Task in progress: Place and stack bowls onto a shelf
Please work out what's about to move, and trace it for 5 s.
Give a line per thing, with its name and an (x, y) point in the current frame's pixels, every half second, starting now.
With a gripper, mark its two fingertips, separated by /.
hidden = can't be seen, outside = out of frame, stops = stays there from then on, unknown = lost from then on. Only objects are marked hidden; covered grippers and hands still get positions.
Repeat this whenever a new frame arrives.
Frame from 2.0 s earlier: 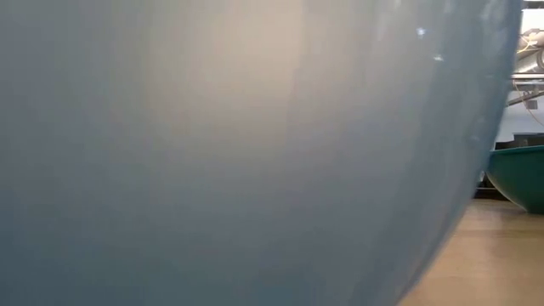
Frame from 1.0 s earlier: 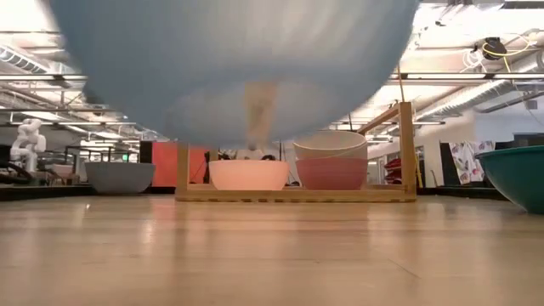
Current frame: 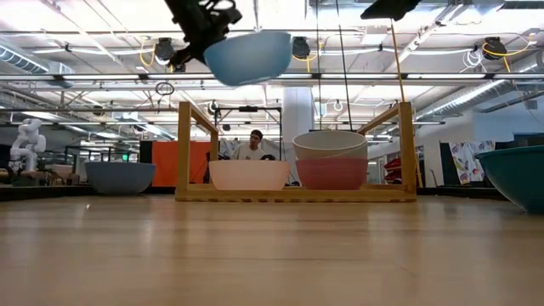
light blue bowl: (248, 59) (249, 110) (252, 129) (255, 145) (252, 145) (244, 146) (235, 147) (231, 147) (225, 147) (222, 155) (228, 148)
wooden shelf: (296, 153) (296, 153) (294, 153) (292, 153) (290, 153) (281, 152) (273, 151) stops
pale pink bowl: (248, 176) (248, 176) (248, 176) (247, 176) (246, 176) (237, 176) (229, 176) stops
dark pink bowl: (332, 175) (332, 175) (332, 175) (331, 175) (330, 175) (322, 175) (314, 175) stops
off-white bowl: (331, 153) (331, 153) (331, 153) (330, 153) (329, 153) (321, 153) (314, 154) stops
left gripper: (217, 70)/(221, 67) (218, 111)/(223, 110) (225, 130)/(228, 128) (229, 144)/(233, 142) (228, 143)/(232, 141) (221, 141)/(224, 139) (214, 139)/(218, 137) (211, 139)/(215, 137) (207, 140)/(210, 138) (205, 142)/(212, 142) (210, 134)/(218, 134)

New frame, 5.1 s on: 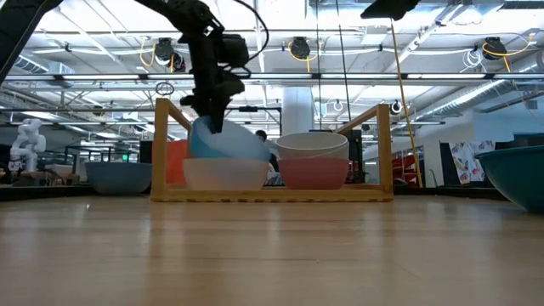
light blue bowl: (229, 147) (235, 138) (225, 164) stops
left gripper: (211, 133)/(219, 133) (214, 123)/(224, 122) (209, 133)/(218, 132) (218, 120)/(226, 118) (224, 57)/(230, 56) (198, 61)/(204, 60) (150, 116)/(156, 116) (159, 132)/(164, 133) (166, 130)/(170, 130) (162, 62)/(170, 60) (148, 26)/(156, 20)
right gripper: (360, 17)/(364, 19) (360, 17)/(364, 19) (360, 17)/(364, 19) (364, 18)/(367, 20) (360, 20)/(364, 21) (360, 22)/(364, 24) (360, 22)/(364, 24) (360, 21)/(364, 23) (360, 19)/(363, 20) (374, 14)/(375, 24) (393, 27)/(400, 36)

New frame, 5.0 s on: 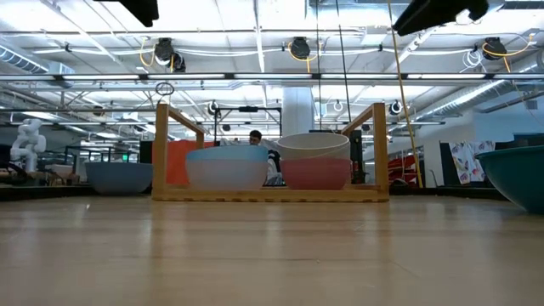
left gripper: (148, 26)/(156, 20) (138, 16)/(147, 7) (139, 16)/(148, 7) (140, 16)/(146, 8) (140, 16)/(145, 9) (135, 11)/(140, 6) (130, 6)/(134, 3) stops
right gripper: (393, 27)/(400, 36) (437, 47)/(456, 45) (466, 31)/(488, 48) outside outside outside outside outside outside outside outside

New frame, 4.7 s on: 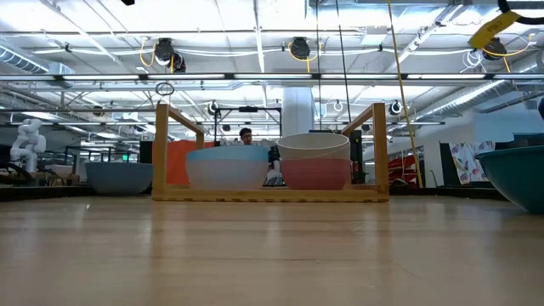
tan bowl: hidden hidden hidden (282, 26) (261, 31) (249, 68) (249, 90) (249, 89) (247, 86) (247, 83) (244, 80)
left gripper: (128, 5)/(133, 3) (128, 6)/(133, 4) (128, 7)/(133, 5) (133, 13)/(139, 8) (145, 24)/(153, 16) (154, 34)/(163, 27) (180, 28)/(186, 21) (204, 38)/(211, 33) (213, 49)/(220, 46) stops
right gripper: outside outside outside (295, 24)/(300, 29) (272, 32)/(276, 36) (258, 67)/(263, 70) (257, 83)/(262, 85) (257, 78)/(262, 80) (257, 72)/(261, 74) (257, 69)/(261, 70) (253, 62)/(258, 63)

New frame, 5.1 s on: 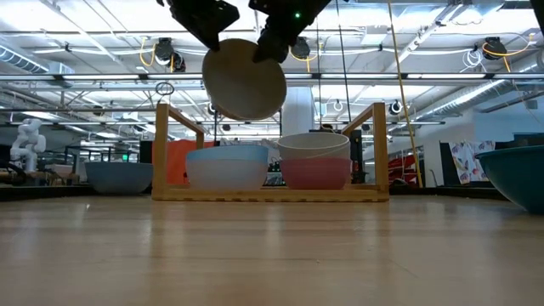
tan bowl: (244, 80) (238, 73) (239, 73) (238, 74) (239, 75) (233, 79) (230, 89) (238, 100) (234, 114) (235, 127) (235, 137)
left gripper: (214, 52)/(218, 47) (213, 61)/(216, 56) (211, 68)/(213, 65) (213, 69)/(214, 66) (215, 69)/(216, 67) (211, 72)/(213, 70) (208, 83)/(211, 82) (210, 98)/(214, 97) (207, 111)/(210, 109) (208, 124)/(211, 122) (209, 133)/(213, 131)
right gripper: (252, 60)/(257, 62) (245, 52)/(250, 54) (243, 49)/(248, 50) (240, 45)/(247, 46) (243, 37)/(250, 32) (266, 17)/(270, 12) (292, 3)/(298, 3) outside outside outside outside

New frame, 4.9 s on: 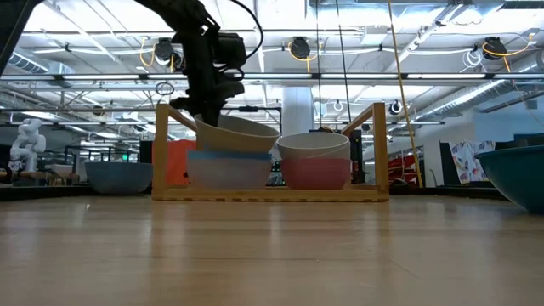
tan bowl: (236, 137) (231, 139) (230, 140) (228, 157) (230, 162) stops
left gripper: (210, 133)/(213, 132) (204, 131)/(209, 129) (203, 131)/(211, 130) (205, 119)/(213, 117) (212, 108)/(218, 104) (178, 74)/(184, 74) (131, 80)/(140, 80) (123, 105)/(133, 107) (124, 136)/(134, 137) (122, 144)/(131, 145) (125, 152)/(134, 153)

